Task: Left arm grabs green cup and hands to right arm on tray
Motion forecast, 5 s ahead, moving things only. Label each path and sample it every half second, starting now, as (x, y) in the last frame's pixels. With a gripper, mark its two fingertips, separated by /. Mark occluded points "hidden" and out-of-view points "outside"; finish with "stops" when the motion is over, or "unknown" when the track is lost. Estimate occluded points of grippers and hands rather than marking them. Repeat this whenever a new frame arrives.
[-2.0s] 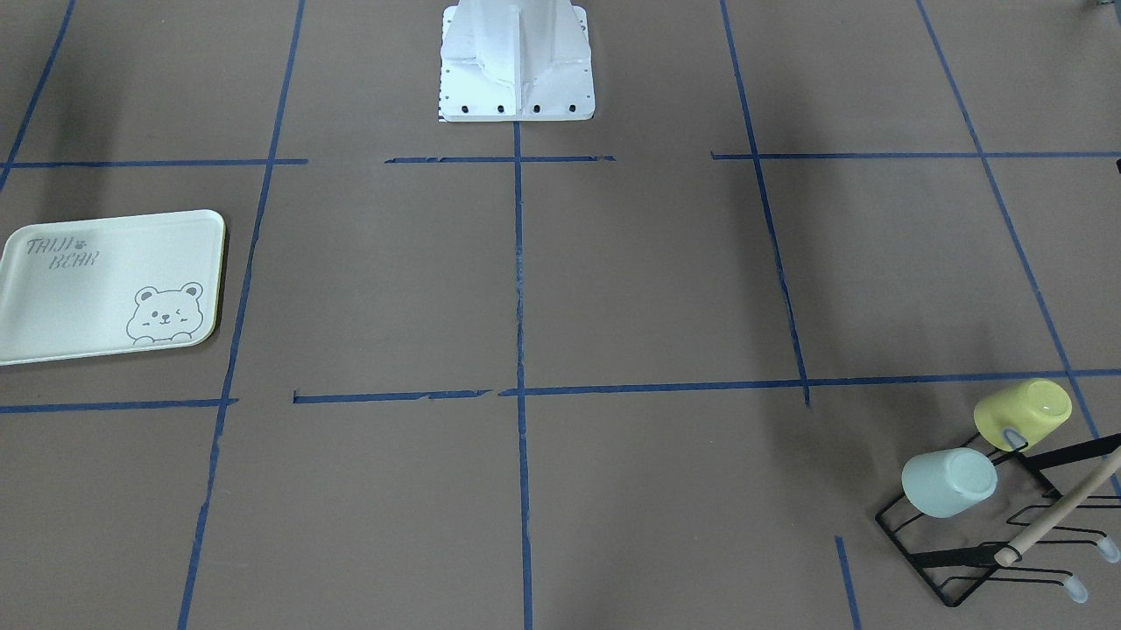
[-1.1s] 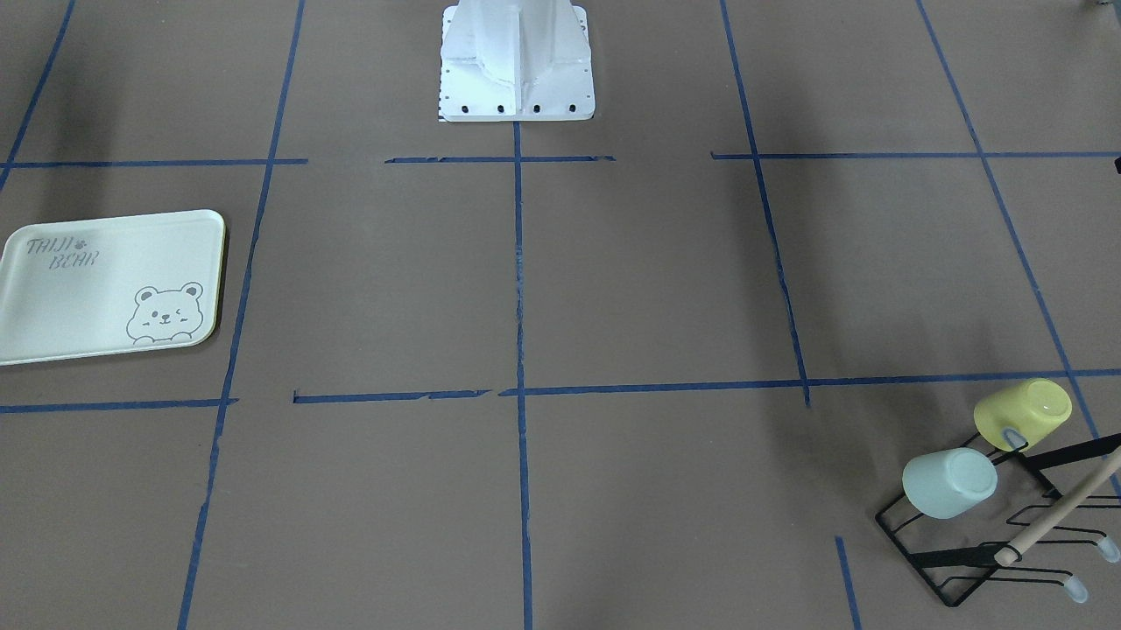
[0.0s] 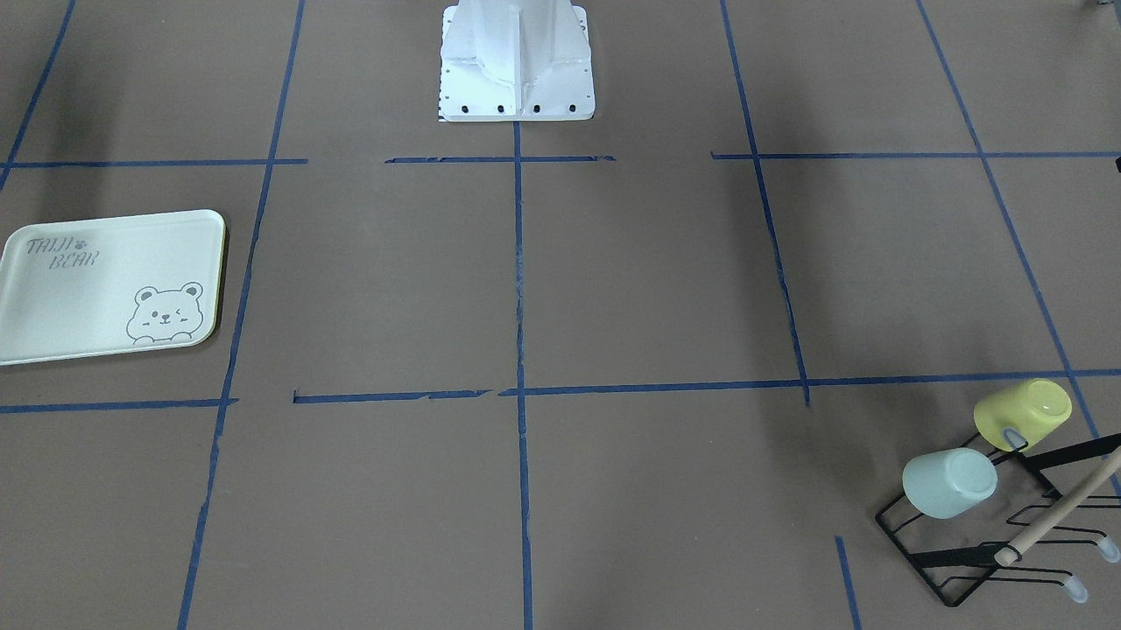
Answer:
robot's left gripper: outside/(1119, 169) outside/(1119, 168) outside/(1109, 164) outside/(1110, 188) outside/(1060, 263) (1078, 374)/(994, 371) (1050, 443)/(964, 437) (1019, 463)/(934, 456) (1003, 479)/(922, 471) (994, 482)/(915, 475) (988, 485)/(916, 478)

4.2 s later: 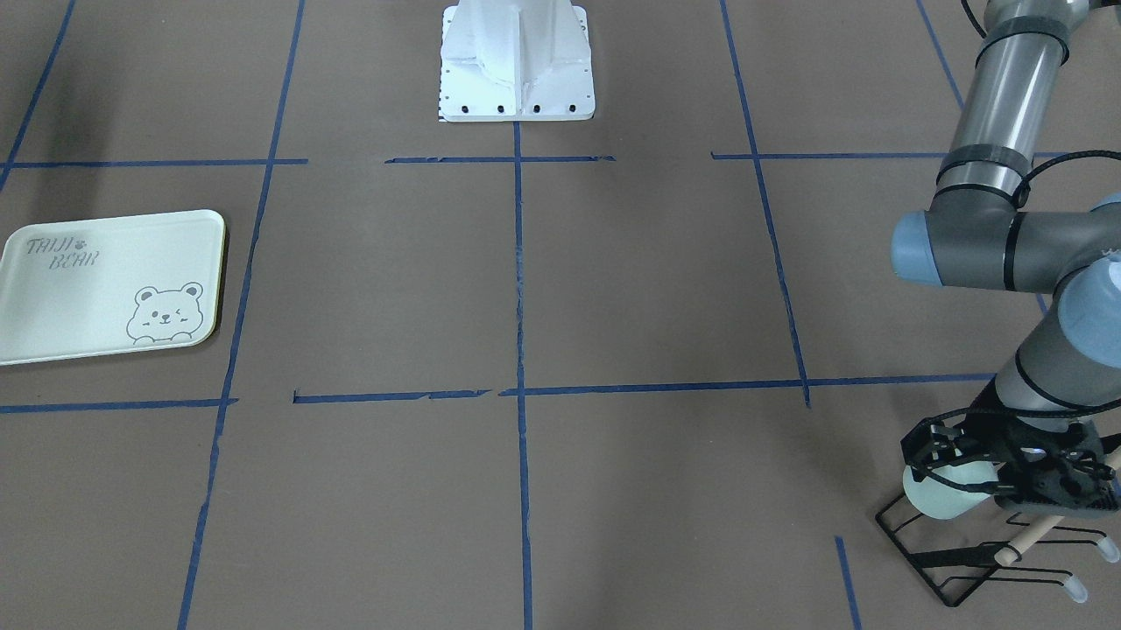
pale green cup: (949, 483) (962, 484) (975, 485) (989, 486) (963, 439) (933, 387) (817, 346) (695, 305) (590, 260) (574, 192) (558, 125)
robot's left gripper: (999, 480)/(918, 473) (992, 482)/(915, 476) (990, 487)/(923, 481) (1027, 490)/(965, 484) (1046, 445)/(981, 438) (986, 385)/(925, 384) (798, 329)/(751, 330) (672, 285)/(634, 279) (616, 272)/(587, 259) (584, 228)/(564, 212) (569, 145)/(559, 124)
robot's right gripper: outside outside outside outside outside outside (48, 192)/outside (213, 223)/(152, 253) (326, 167)/(286, 203) (394, 64)/(378, 115) outside/(437, 59)

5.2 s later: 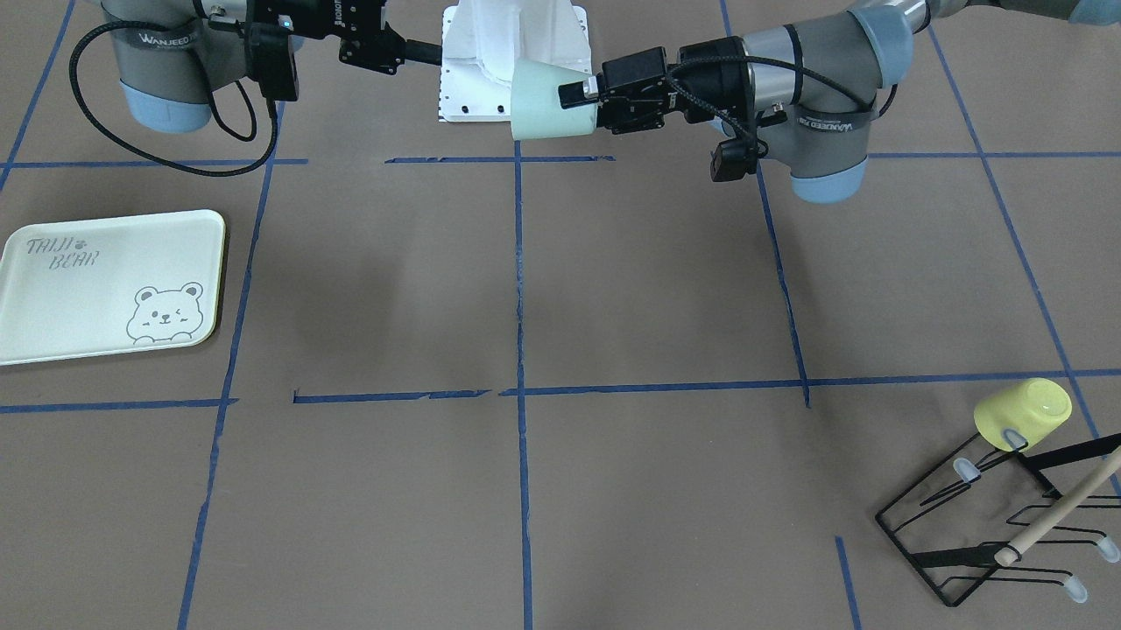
pale green cup: (552, 100) (545, 84) (538, 68) (533, 58) (530, 56) (527, 54) (527, 54) (527, 54) (406, 130) (284, 206) (163, 248)
robot's left gripper: (567, 122)/(559, 99) (555, 90)/(549, 66) (550, 85)/(545, 61) (545, 79)/(540, 56) (542, 74)/(536, 51) (541, 72)/(536, 49) (545, 71)/(540, 43) (551, 76)/(546, 43) (583, 112)/(580, 86) (650, 201)/(648, 188) (716, 287)/(696, 287)
robot's right gripper: outside/(444, 52) outside/(470, 42) outside/(492, 36) outside/(504, 41) outside/(509, 50) (525, 9)/(522, 36) (524, 24)/(524, 28) (516, 27)/(515, 29) (379, 72)/(379, 73) (266, 177)/(266, 179) (194, 251)/(193, 252)

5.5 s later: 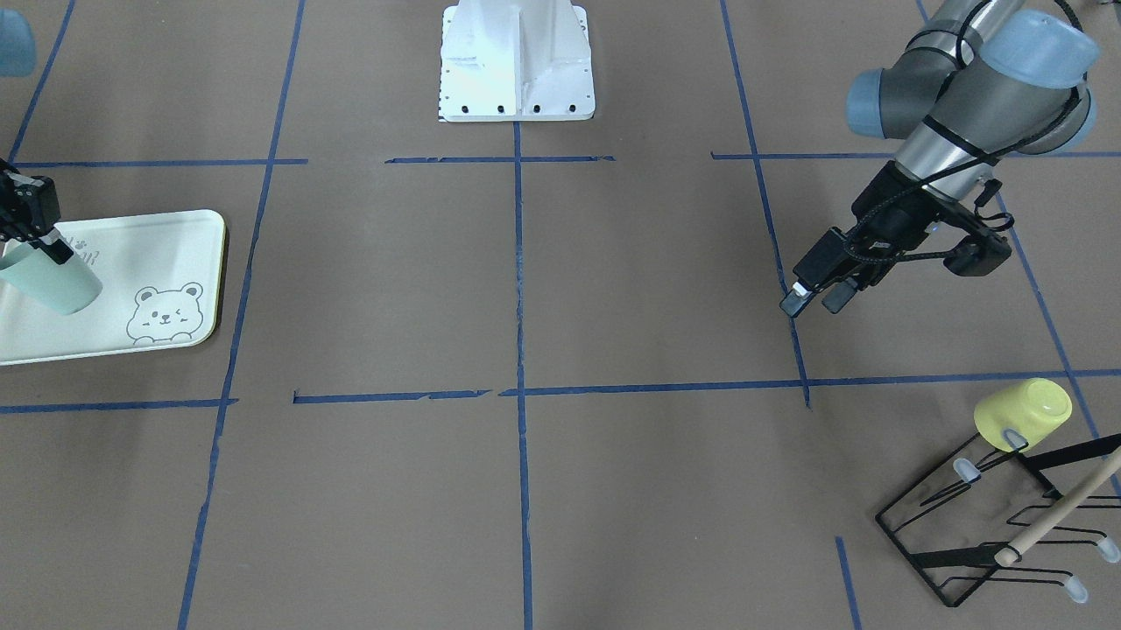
pale green cup: (51, 277) (70, 268) (87, 261) (81, 259) stops
robot's left gripper: (823, 310)/(785, 313) (886, 263)/(832, 266) (918, 229)/(861, 230) (919, 224)/(861, 224) (918, 219)/(860, 218) (968, 209)/(905, 207) (1113, 162)/(1042, 151) outside outside outside outside
robot's right gripper: (68, 259)/(66, 260) (68, 247)/(66, 248) (109, 249)/(107, 249) (105, 253)/(101, 253) (115, 245)/(59, 254) (46, 223)/outside outside outside outside outside outside

